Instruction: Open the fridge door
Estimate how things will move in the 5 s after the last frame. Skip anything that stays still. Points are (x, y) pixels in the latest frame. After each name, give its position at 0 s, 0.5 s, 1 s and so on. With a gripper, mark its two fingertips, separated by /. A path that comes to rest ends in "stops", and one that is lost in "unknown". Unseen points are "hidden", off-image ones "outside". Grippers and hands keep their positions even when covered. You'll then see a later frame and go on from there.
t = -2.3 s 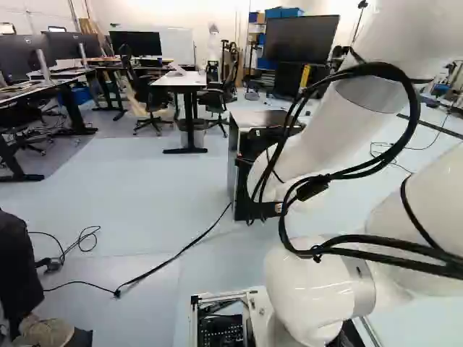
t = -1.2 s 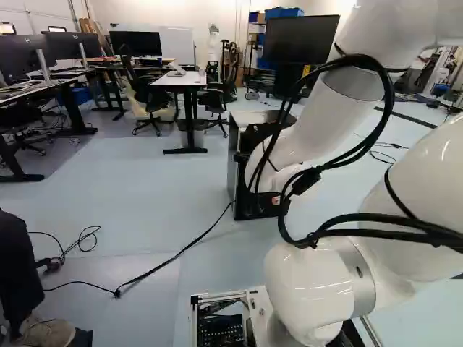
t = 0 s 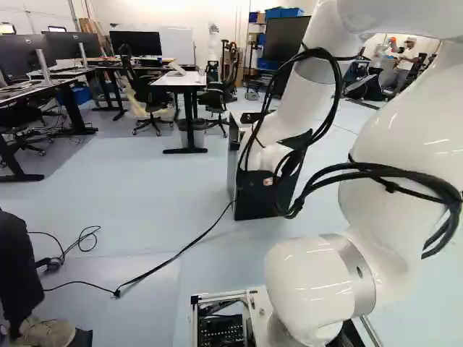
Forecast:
robot gripper: (265, 142)/(292, 142) (259, 139)/(286, 139) (253, 137)/(279, 137) (247, 137)/(271, 137) (242, 137)/(265, 140) (238, 137)/(258, 144) (236, 136)/(253, 144) (235, 133)/(252, 141) stops

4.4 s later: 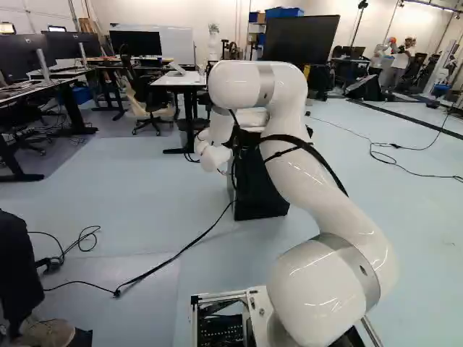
robot gripper: (237, 131)/(252, 138) (237, 131)/(253, 139) (239, 132)/(255, 139) (243, 137)/(258, 143) (244, 144)/(258, 149) (242, 145)/(256, 151) (240, 141)/(254, 148) (239, 137)/(252, 143) (237, 133)/(250, 139) (239, 132)/(252, 138) (244, 137)/(254, 142)

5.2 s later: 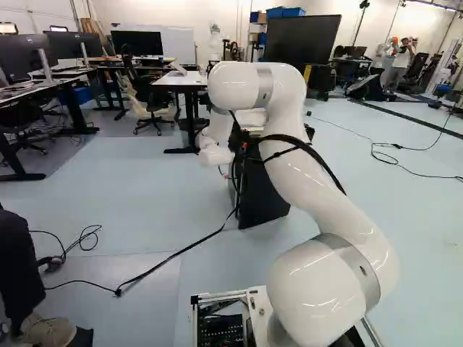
black mini fridge door: (271, 180) (275, 187) (279, 192) (284, 196) (290, 199) (293, 200) (293, 200) (294, 200) (301, 200) (308, 199) (309, 199)
long black cord: (158, 266) (160, 265) (161, 265) (162, 265) (163, 265) (165, 267) (165, 267) (165, 267) (170, 274) (174, 281) (176, 282)
robot gripper: (246, 140)/(255, 144) (257, 153)/(264, 157) (267, 163)/(274, 166) (277, 173)/(284, 175) (283, 180)/(290, 181) (286, 180)/(294, 182) (287, 178)/(294, 180) (290, 175)/(297, 177) (299, 173)/(307, 175) (311, 172)/(318, 174) (309, 175)/(317, 177)

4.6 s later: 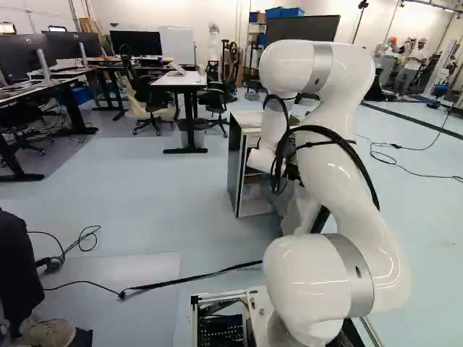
black mini fridge door: (309, 199) (309, 199) (310, 199) (310, 199) (310, 199) (311, 199) (315, 197) stops
long black cord: (175, 282) (176, 283) (176, 283) (176, 283) (176, 283) (177, 284) (179, 287) (182, 292) stops
robot gripper: (313, 171)/(320, 173) (308, 176)/(316, 178) (303, 181)/(311, 183) (299, 176)/(306, 178) (301, 168)/(308, 170) (309, 162)/(317, 165) (319, 160)/(325, 163) (325, 159)/(332, 162) (321, 160)/(328, 163) (314, 159)/(321, 162) (311, 158)/(318, 162)

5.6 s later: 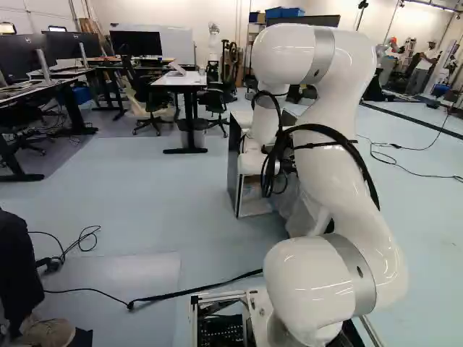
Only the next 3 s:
robot gripper: (307, 158)/(315, 161) (305, 153)/(314, 157) (302, 148)/(313, 153) (298, 146)/(312, 151) (295, 144)/(311, 149) (291, 144)/(309, 149) (287, 151)/(306, 155)

